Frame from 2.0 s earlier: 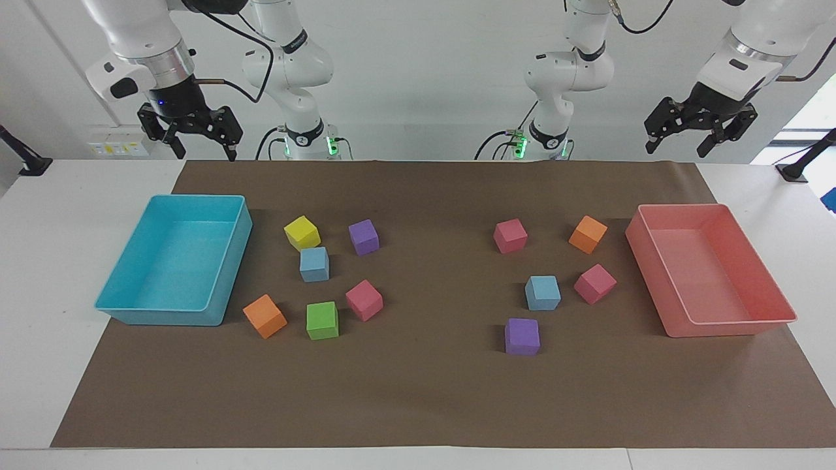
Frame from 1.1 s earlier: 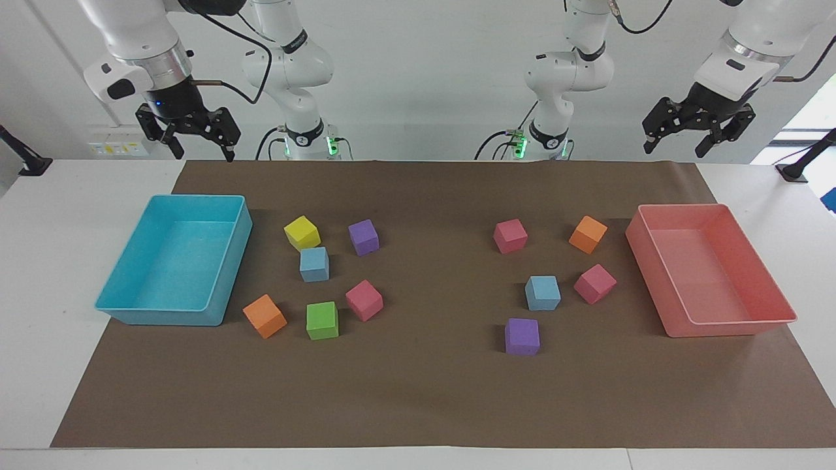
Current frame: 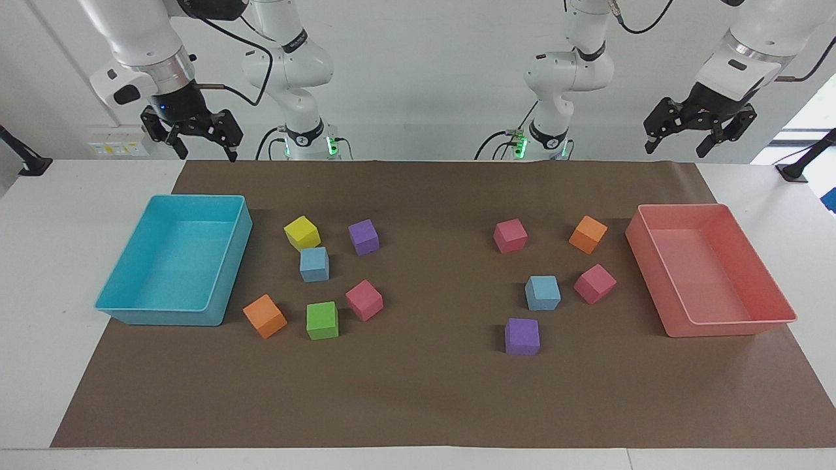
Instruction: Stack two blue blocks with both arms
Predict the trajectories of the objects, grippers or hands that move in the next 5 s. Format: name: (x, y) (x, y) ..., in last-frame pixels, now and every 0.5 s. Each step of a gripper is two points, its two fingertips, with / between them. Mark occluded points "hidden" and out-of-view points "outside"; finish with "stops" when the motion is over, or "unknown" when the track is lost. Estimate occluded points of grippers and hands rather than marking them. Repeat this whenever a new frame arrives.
robot's right gripper: (185, 155)/(231, 158) (193, 160)/(239, 162) (219, 185)/(264, 185) (238, 209)/(281, 208) (260, 243)/(301, 241) (283, 258)/(321, 254) (290, 266)/(326, 262) (292, 266)/(327, 262) (293, 266)/(328, 261) (301, 267)/(323, 264) (300, 266)/(323, 263)

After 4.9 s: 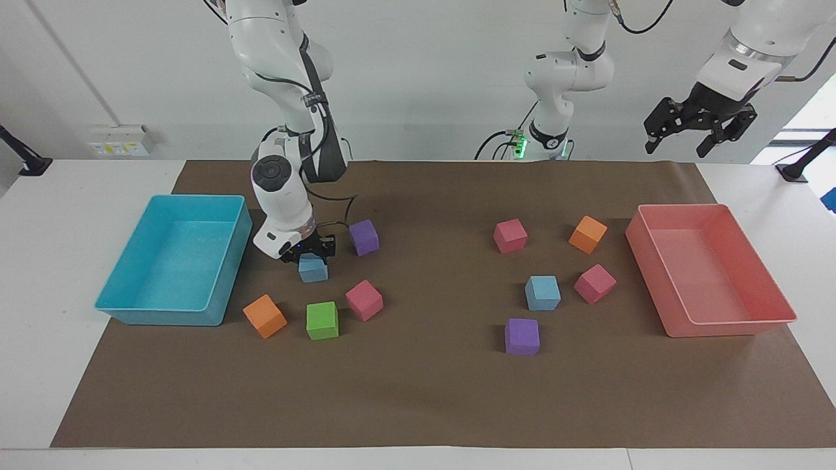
blue block: (312, 265) (312, 257) (356, 250) (416, 254) (428, 266) (433, 271) (434, 268) stops
robot's right gripper: (301, 267)/(323, 264) (303, 253)/(327, 251) (342, 248)/(366, 247) (404, 251)/(427, 253) (425, 268)/(448, 270) (420, 273)/(442, 273) (422, 267)/(443, 265) (422, 267)/(444, 265) (423, 266)/(445, 264) (419, 266)/(448, 263) (413, 264)/(449, 261)

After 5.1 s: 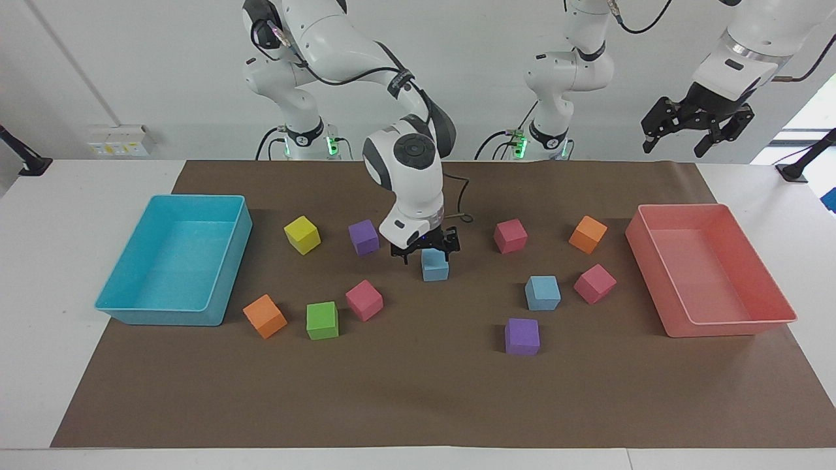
robot's left gripper: (652, 148)/(700, 151) (650, 148)/(698, 151) (640, 170)/(688, 174) (603, 216)/(648, 219) (576, 246)/(618, 248) (552, 276)/(590, 276) (540, 293)/(576, 291) (530, 294)/(565, 293) (527, 295)/(561, 293) (527, 296)/(561, 294) (533, 298)/(554, 297)
robot's right gripper: (407, 263)/(444, 261) (377, 259)/(416, 256) (390, 260)/(408, 256) (395, 265)/(396, 264) (400, 266)/(401, 266) (402, 268)/(402, 268) (405, 269)/(405, 269) stops

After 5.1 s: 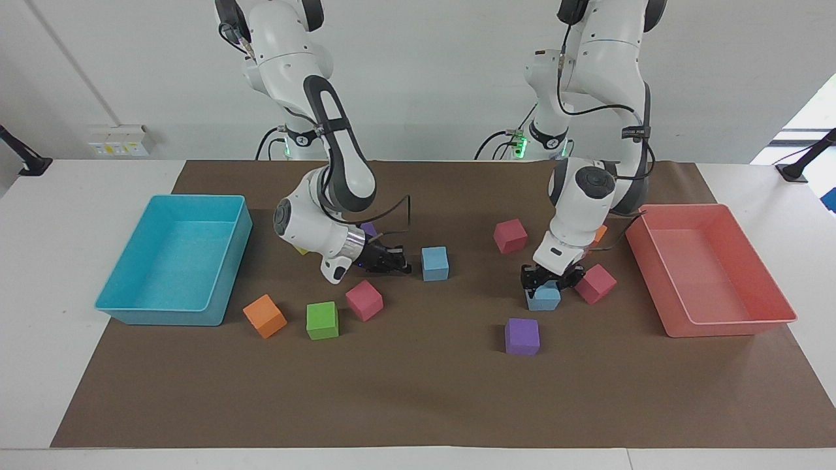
blue block: (542, 292) (543, 292) (518, 266) (484, 251) (459, 247) (446, 248) (439, 250) stops
robot's left gripper: (533, 298)/(554, 297) (533, 295)/(555, 295) (513, 270)/(535, 269) (471, 253)/(493, 250) (442, 250)/(464, 248) (431, 250)/(454, 248) (427, 254)/(449, 252) stops

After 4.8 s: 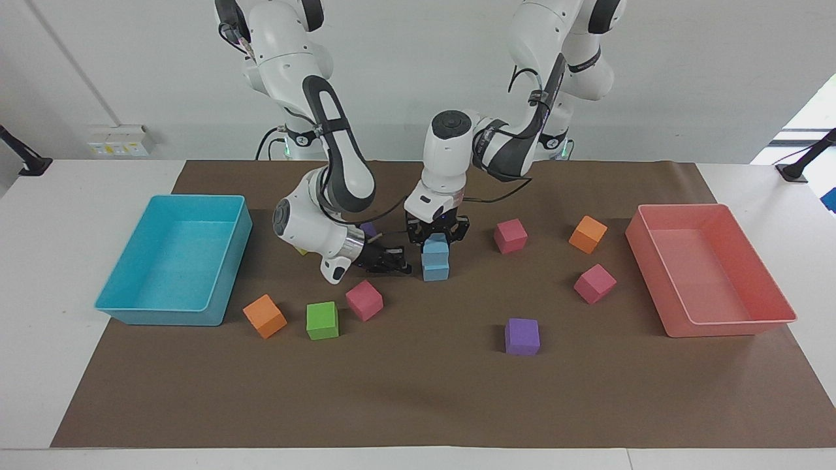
robot's left gripper: (423, 252)/(445, 251) (424, 253)/(446, 251) (425, 254)/(447, 253) (426, 255)/(448, 253) (426, 255)/(448, 253) (420, 253)/(455, 251) (425, 247)/(462, 244) (478, 221)/(519, 220) (581, 208)/(625, 208) (631, 157)/(678, 160) (637, 144)/(685, 148)
robot's right gripper: (409, 272)/(409, 272) (409, 272)/(409, 272) (409, 272)/(409, 272) (409, 272)/(409, 272) (409, 272)/(409, 272) (409, 272)/(409, 272) (406, 273)/(407, 273) (403, 274)/(404, 274) (399, 268)/(399, 268) (373, 261)/(380, 258) (310, 256)/(345, 249)

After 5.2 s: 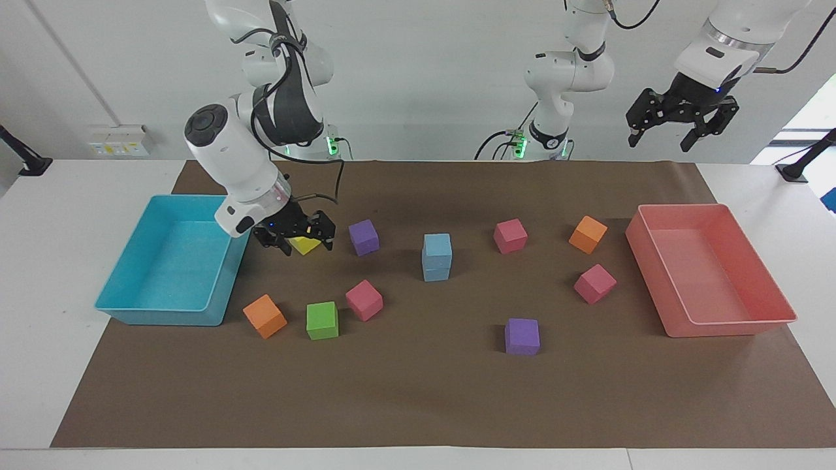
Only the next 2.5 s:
robot's right gripper: (290, 253)/(328, 248) (278, 232)/(321, 233) (242, 189)/(287, 193) (205, 162)/(250, 167) (190, 148)/(236, 150) (183, 153)/(229, 155)

